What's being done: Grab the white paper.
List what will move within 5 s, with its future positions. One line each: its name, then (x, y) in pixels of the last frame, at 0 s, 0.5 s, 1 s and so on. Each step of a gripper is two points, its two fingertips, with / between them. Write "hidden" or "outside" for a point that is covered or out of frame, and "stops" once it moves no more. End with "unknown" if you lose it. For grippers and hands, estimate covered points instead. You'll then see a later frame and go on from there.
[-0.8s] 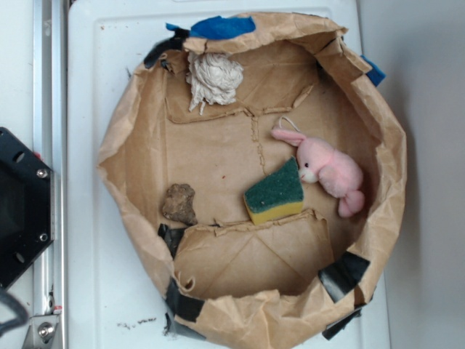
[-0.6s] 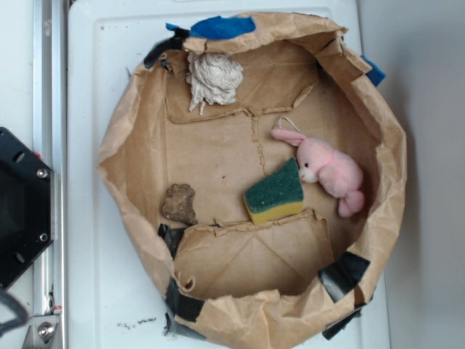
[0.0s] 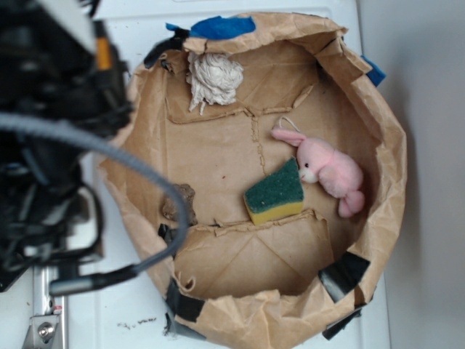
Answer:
robot's right gripper: (80, 127)/(85, 236) (162, 136)/(194, 231) (163, 139)/(194, 234) (172, 149)/(245, 217) (193, 166)/(274, 202) (219, 131)/(291, 155) (222, 118)/(291, 145) (222, 118)/(291, 145) (230, 150)/(300, 172) (191, 148)/(256, 169) (220, 110)/(287, 129)

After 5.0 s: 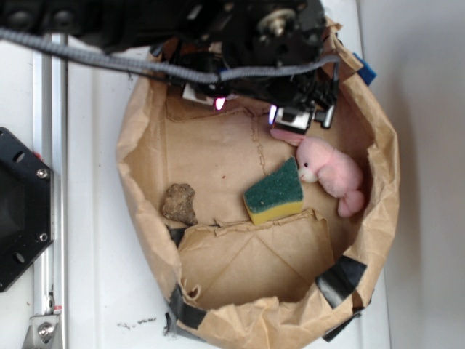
crumpled white paper: hidden (218, 79) (214, 77) hidden hidden hidden hidden hidden (291, 90) (319, 157) (308, 203)
robot's right gripper: (220, 110)/(287, 129) (206, 91)/(271, 107) (164, 93)/(231, 106) (171, 97)/(234, 107) (184, 102)/(243, 115) (206, 106)/(239, 114) (213, 112)/(230, 117) (219, 117)/(234, 123) (246, 139)/(260, 153) (259, 173)/(262, 196) (248, 198)/(246, 222)

